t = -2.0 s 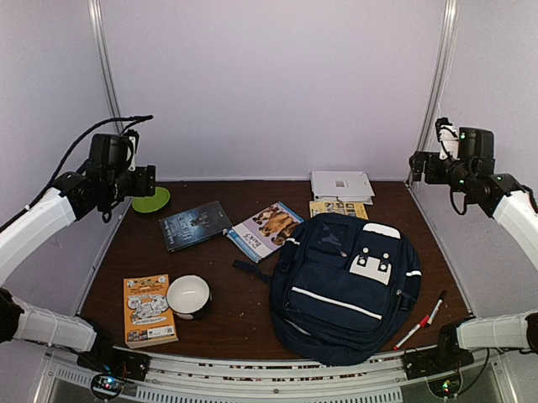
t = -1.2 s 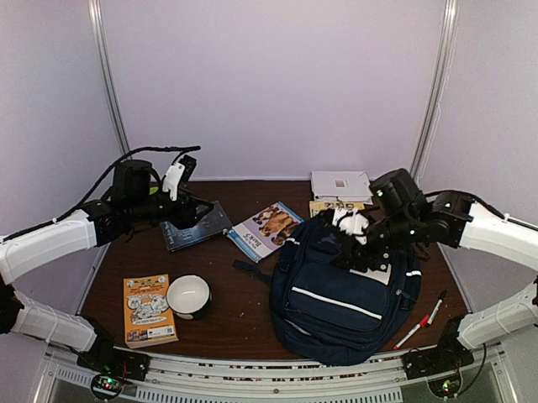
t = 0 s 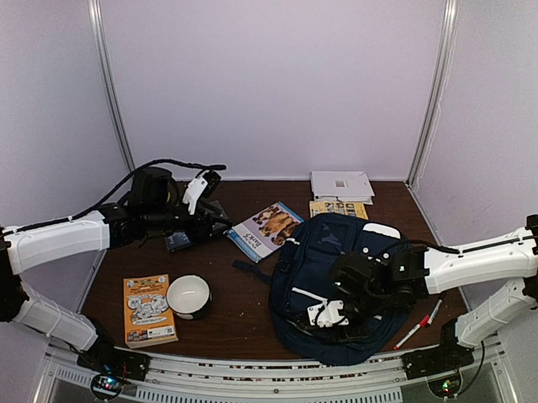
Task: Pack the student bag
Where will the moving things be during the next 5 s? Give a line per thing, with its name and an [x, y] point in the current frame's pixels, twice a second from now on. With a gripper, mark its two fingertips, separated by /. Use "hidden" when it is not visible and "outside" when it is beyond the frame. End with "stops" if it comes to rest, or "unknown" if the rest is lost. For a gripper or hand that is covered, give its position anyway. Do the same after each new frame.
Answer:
navy backpack: [345, 288] [345, 288] [347, 284] [358, 273] [362, 283] [366, 289] [366, 290] [364, 288] [362, 285] [355, 271] [346, 270]
robot's left gripper: [221, 213]/[231, 225] [221, 210]/[231, 222] [247, 230]/[252, 240] [279, 211]/[295, 237] [334, 180]/[342, 208] [353, 225]/[351, 249] [356, 239]/[353, 260] [350, 234]/[349, 249] [348, 228]/[348, 229] [329, 198]/[330, 199] [306, 188]/[307, 188]
robot's right gripper: [329, 343]/[324, 324] [329, 331]/[328, 329] [354, 273]/[354, 272] [384, 207]/[385, 206] [393, 219]/[393, 218] [399, 225]/[399, 224] [397, 225]/[397, 223] [395, 226]/[395, 225] [391, 216]/[391, 215] [369, 234]/[371, 224] [366, 228]/[374, 207]

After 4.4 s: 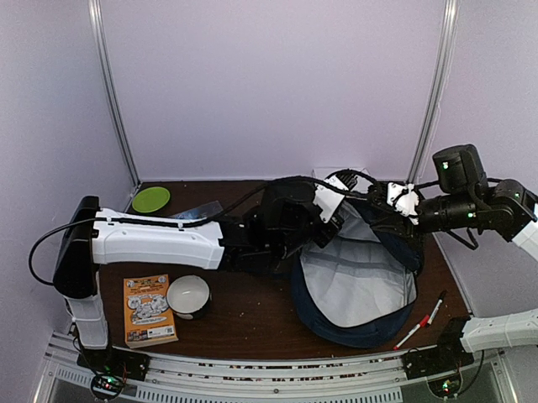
navy backpack: [356, 271] [348, 270] [339, 269] [337, 277] [342, 286] [345, 287] [346, 288] [346, 281] [342, 278] [340, 277] [344, 273]
robot's left gripper: [334, 199]/[335, 200] [306, 187]/[307, 187] [311, 192]/[312, 192] [294, 194]/[316, 207] [306, 216]/[314, 237] [321, 248]/[320, 261] [323, 260]/[323, 266] [320, 203]/[320, 203] [289, 200]/[310, 209] [256, 181]/[294, 208] [263, 217]/[285, 249]
robot's right gripper: [371, 227]/[372, 226] [368, 230]/[376, 208] [349, 218]/[360, 197] [355, 203]/[355, 202] [368, 235]/[369, 234] [371, 241]/[371, 239] [370, 242]/[370, 240] [370, 238]/[370, 236] [363, 230]/[363, 229] [360, 221]/[360, 220] [369, 256]/[370, 254]

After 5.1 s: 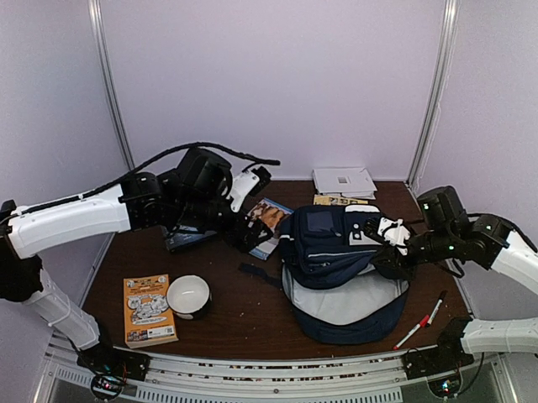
white book: [344, 182] [344, 182] [344, 182] [344, 182] [344, 182] [343, 182] [341, 183] [338, 183] [341, 138] [328, 169] [314, 204]
robot's left gripper: [246, 213]/[270, 234] [221, 199]/[244, 203] [240, 180]/[263, 179] [258, 188]/[277, 187] [273, 204]/[292, 204] [278, 198]/[297, 197] [276, 194]/[294, 191] [275, 196]/[294, 193] [269, 205]/[290, 203] [253, 172]/[275, 170] [234, 190]/[252, 194]
robot's right gripper: [372, 260]/[372, 259] [376, 292]/[376, 291] [366, 231]/[372, 212] [370, 163]/[386, 167] [370, 181]/[384, 193] [366, 181]/[371, 191] [368, 185]/[370, 190] [367, 185]/[367, 187] [373, 146]/[373, 147] [369, 148]/[369, 149] [352, 182]/[352, 182]

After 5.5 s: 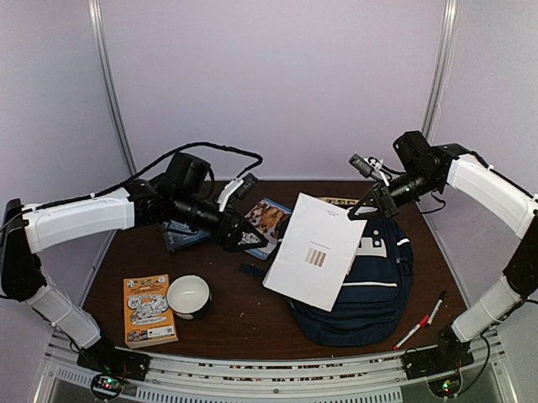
navy backpack: [345, 274] [345, 274] [345, 274] [345, 274] [345, 274] [345, 274] [345, 274] [345, 274] [344, 260] [344, 253] [345, 251]
white book: [315, 251] [313, 254] [312, 251] [306, 253] [282, 265] [260, 278] [251, 283] [247, 288] [267, 281] [307, 271] [336, 259]
yellow booklet: [338, 208] [338, 208] [338, 208] [338, 208] [338, 208] [338, 208] [338, 208] [338, 208] [339, 202] [341, 197] [342, 196]
robot's left gripper: [254, 230]/[266, 243] [280, 250]/[287, 260] [284, 261]/[287, 265] [284, 265]/[286, 268] [250, 274]/[253, 278] [229, 287]/[232, 290] [222, 289]/[225, 291] [219, 292]/[222, 294] [226, 293]/[226, 295] [275, 285]/[277, 285] [315, 268]/[319, 265]
robot's right gripper: [350, 217]/[350, 216] [348, 218]/[348, 218] [347, 211]/[347, 211] [359, 204]/[361, 200] [370, 298]/[369, 280] [362, 317]/[358, 297] [358, 332]/[352, 312] [355, 306]/[355, 305] [352, 210]/[352, 209] [360, 187]/[361, 186] [357, 189]/[357, 188]

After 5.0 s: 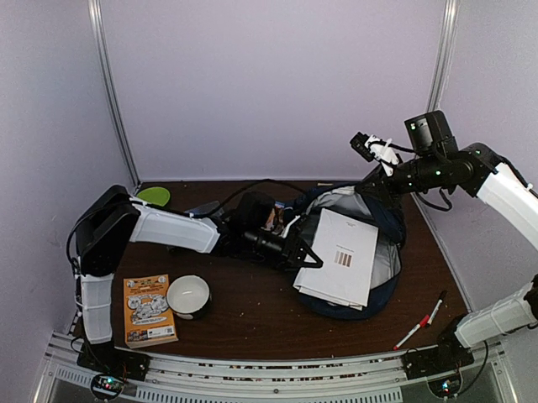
navy backpack: [345, 251] [345, 257] [345, 258] [329, 256] [328, 258] [334, 261] [339, 263] [341, 260] [344, 258] [348, 258] [351, 262]
white book: [338, 259] [346, 248] [344, 247] [328, 250] [330, 251] [337, 256] [341, 257] [335, 250] [334, 244] [340, 246] [345, 253]
robot's left gripper: [316, 267]/[320, 265] [328, 255]/[332, 250] [325, 254]/[335, 245] [295, 258]/[315, 249] [299, 249]/[320, 256] [298, 252]/[321, 275] [315, 262]/[335, 288] [309, 262]/[324, 290] [288, 245]/[308, 268] [296, 243]/[314, 271] [281, 259]/[297, 287]
robot's right gripper: [357, 189]/[357, 188] [351, 204]/[352, 203] [353, 213]/[353, 213] [362, 212]/[363, 211] [355, 207]/[355, 207] [362, 207]/[362, 206] [362, 213]/[363, 212] [369, 214]/[370, 213] [384, 226]/[384, 225] [396, 217]/[396, 216] [393, 249]/[394, 248]

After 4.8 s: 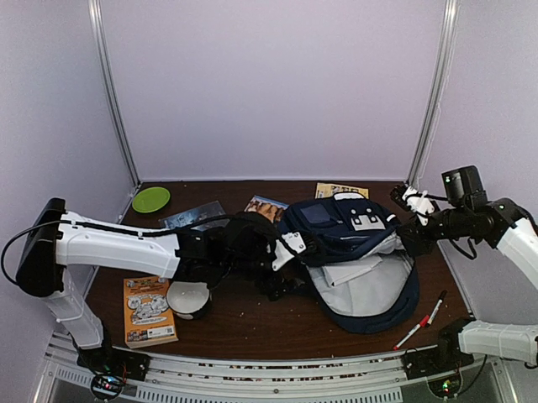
navy backpack: [351, 260] [351, 265] [349, 271] stops
yellow booklet: [342, 196] [342, 196] [342, 196] [342, 196] [342, 196] [342, 196] [342, 196] [336, 195] [329, 195] [313, 194] [311, 193]
robot's left gripper: [287, 251]/[301, 283] [253, 237]/[278, 251] [259, 238]/[284, 248] [256, 225]/[282, 237] [267, 182]/[293, 190] [269, 192]/[293, 194] [269, 197]/[289, 193] [272, 188]/[291, 181] [266, 183]/[283, 173] [265, 191]/[282, 181] [257, 190]/[273, 179]
robot's right gripper: [397, 231]/[398, 230] [398, 271]/[398, 270] [378, 295]/[378, 293] [376, 247]/[378, 233] [378, 177]/[392, 179] [373, 178]/[386, 185] [367, 189]/[379, 199] [362, 189]/[373, 201] [354, 186]/[360, 199] [329, 177]/[331, 189] [330, 177]/[336, 191]

